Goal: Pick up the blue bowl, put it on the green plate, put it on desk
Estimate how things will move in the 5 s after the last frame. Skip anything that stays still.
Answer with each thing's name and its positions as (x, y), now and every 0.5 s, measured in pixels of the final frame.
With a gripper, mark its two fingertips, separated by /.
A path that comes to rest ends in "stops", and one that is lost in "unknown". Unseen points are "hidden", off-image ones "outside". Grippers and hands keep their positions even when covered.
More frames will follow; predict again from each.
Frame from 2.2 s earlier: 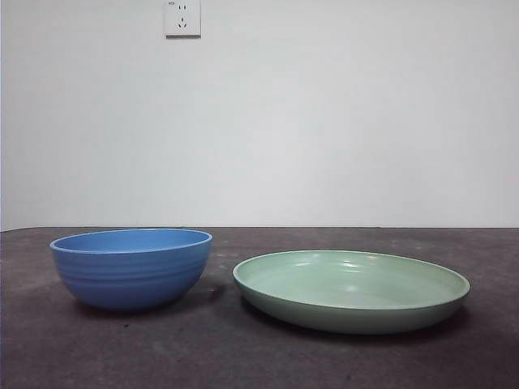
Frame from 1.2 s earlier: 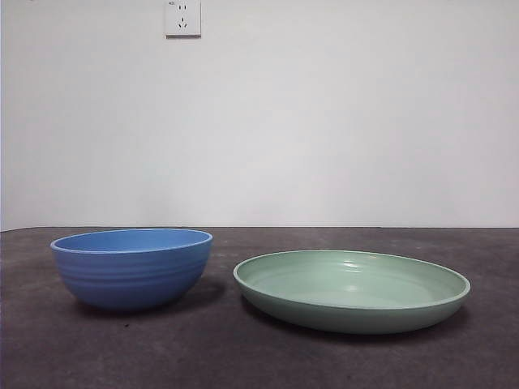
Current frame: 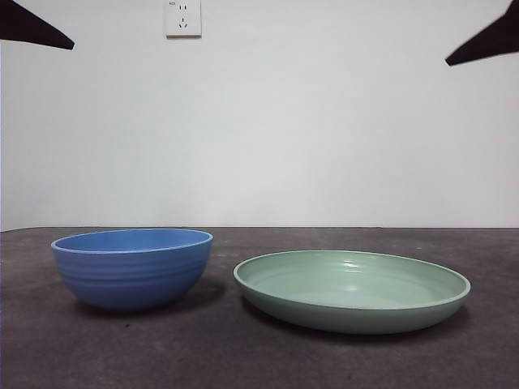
blue bowl: (131, 270) (131, 270) (131, 270) (131, 270) (131, 270) (128, 250) (144, 201) (226, 173) (309, 207) (356, 261) (359, 266)
left gripper: (74, 44)/(72, 48) (68, 57)/(65, 62) (102, 117)/(26, 174) (112, 198)/(29, 250) (101, 247)/(49, 278) (79, 251)/(65, 260) (90, 207)/(82, 211) (172, 177)/(164, 181) (252, 204)/(245, 208) (295, 244)/(287, 247) (308, 177)/(268, 194)
right gripper: (446, 59)/(449, 65) (448, 64)/(452, 69) (454, 70)/(458, 76) (456, 73)/(460, 78) (456, 75)/(461, 79) (433, 40)/(470, 84) outside outside outside outside outside

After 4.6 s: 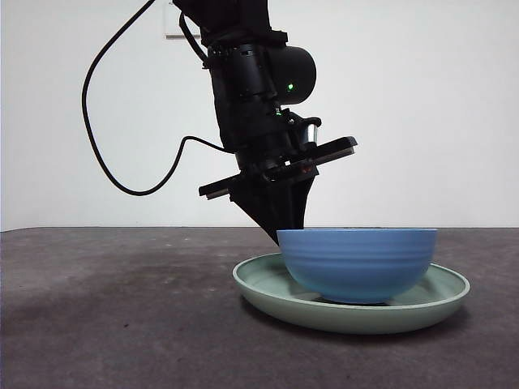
blue bowl: (357, 265) (359, 267) (360, 267) (360, 267) (360, 267) (360, 267) (358, 267) (358, 267) (358, 267) (351, 261) (293, 225)
green plate: (352, 292) (352, 292) (352, 292) (352, 292) (352, 292) (352, 292) (352, 292) (352, 292) (352, 292) (348, 287) (286, 249)
left gripper: (295, 247)/(287, 250) (311, 157)/(262, 177) (280, 0)/(217, 9) outside outside outside outside outside outside outside outside
right gripper: outside outside outside outside (485, 125)/(517, 147) (457, 249)/(517, 270) (434, 258)/(489, 278) (426, 253)/(469, 271) (425, 284)/(453, 287) (424, 273)/(439, 274) (366, 240)/(378, 240)

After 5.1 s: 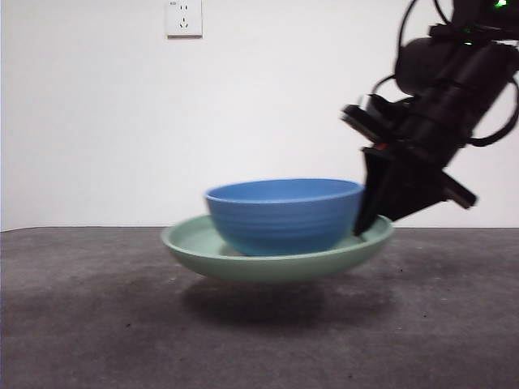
blue bowl: (285, 220) (207, 246) (215, 270) (225, 268) stops
green plate: (277, 244) (200, 275) (207, 295) (219, 293) stops
right gripper: (358, 235)/(370, 235) (295, 257)/(308, 258) (287, 276)/(324, 292) (313, 217)/(367, 230) (330, 66)/(405, 96) outside outside outside outside outside outside

